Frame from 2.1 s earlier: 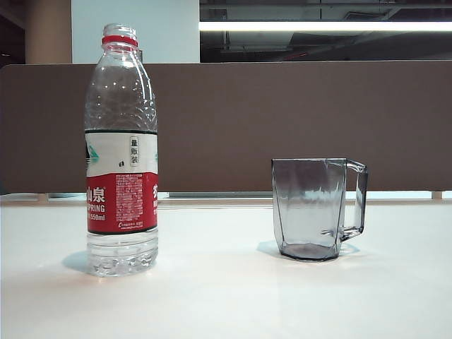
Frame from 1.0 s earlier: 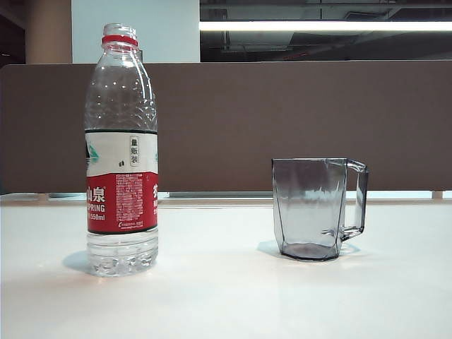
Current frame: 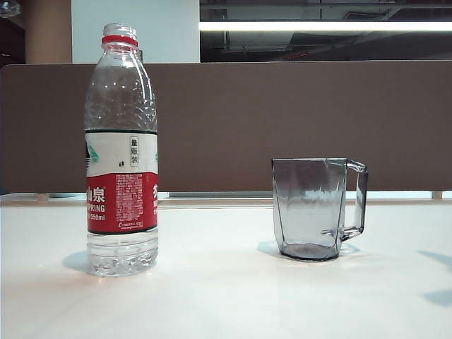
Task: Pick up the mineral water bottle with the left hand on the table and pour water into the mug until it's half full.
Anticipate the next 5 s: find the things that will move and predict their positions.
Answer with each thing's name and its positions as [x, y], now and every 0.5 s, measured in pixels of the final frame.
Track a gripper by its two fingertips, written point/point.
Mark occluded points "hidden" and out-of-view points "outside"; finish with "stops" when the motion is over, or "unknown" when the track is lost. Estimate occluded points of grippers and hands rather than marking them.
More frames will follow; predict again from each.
clear water bottle with red label: [121, 154] [121, 154] [121, 154] [121, 154] [122, 154] [122, 154] [124, 154] [125, 154] [126, 154] [128, 154] [136, 137]
robot's left gripper: [10, 9]/[13, 7] [44, 28]/[48, 24] [32, 79]/[75, 44] [69, 121]/[115, 97] [104, 157]/[150, 140] [126, 161]/[170, 146] [132, 162]/[175, 145] [133, 173]/[175, 157] [134, 173]/[174, 158] [138, 171]/[167, 160] [143, 167]/[173, 156]
robot's right gripper: outside outside [433, 10]/[433, 10] [433, 10]/[433, 10] [433, 11]/[433, 11] [440, 40]/[440, 40] stops

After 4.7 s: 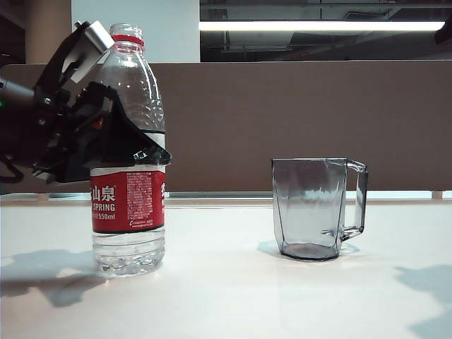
clear water bottle with red label: [128, 154] [141, 127] [159, 126] [186, 138] [210, 145] [213, 143] [216, 146] stops
robot's left gripper: [138, 171]/[167, 160] [153, 142]/[183, 133] [155, 123]/[186, 130] [191, 152]/[218, 171] [207, 146]/[226, 173] [209, 136]/[224, 168] [211, 150]/[222, 185] [213, 138]/[220, 174] [217, 133]/[220, 171] stops
robot's right gripper: [438, 42]/[438, 42] [432, 39]/[432, 39] [433, 46]/[433, 46] stops

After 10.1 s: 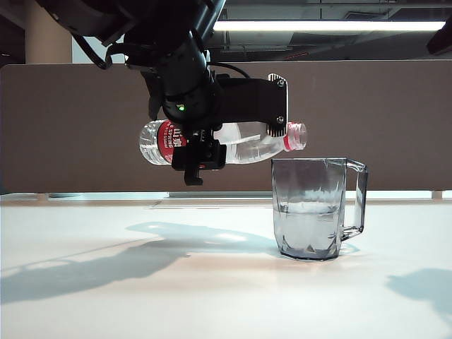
clear water bottle with red label: [220, 142] [220, 142] [226, 138] [237, 110] [230, 88] [215, 94] [191, 126] [175, 143] [168, 152] stops
robot's left gripper: [219, 127]/[216, 165] [220, 127]/[215, 165] [219, 129]/[230, 164] [226, 112]/[255, 133] [219, 101]/[250, 100] [218, 112]/[243, 105] [195, 144]/[223, 136] [177, 160]/[206, 153] [169, 167]/[198, 163] [160, 165]/[204, 159] [137, 162]/[181, 158]

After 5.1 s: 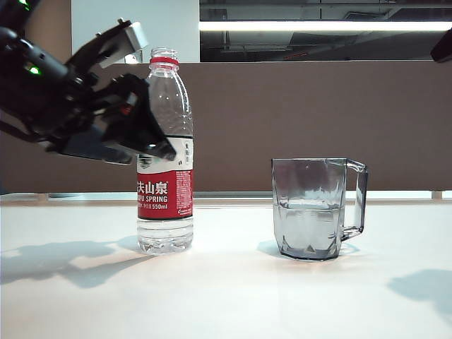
robot's left gripper: [128, 160]/[171, 158] [105, 134]/[108, 133] [72, 50]/[75, 48] [29, 43]/[32, 41] outside outside outside outside stops
robot's right gripper: [436, 57]/[436, 57] [436, 57]/[436, 57] [436, 57]/[436, 57] [437, 58]/[437, 58] [437, 58]/[437, 58] [437, 58]/[437, 58] [437, 58]/[437, 58] [437, 58]/[437, 58] [438, 63]/[438, 63] outside outside

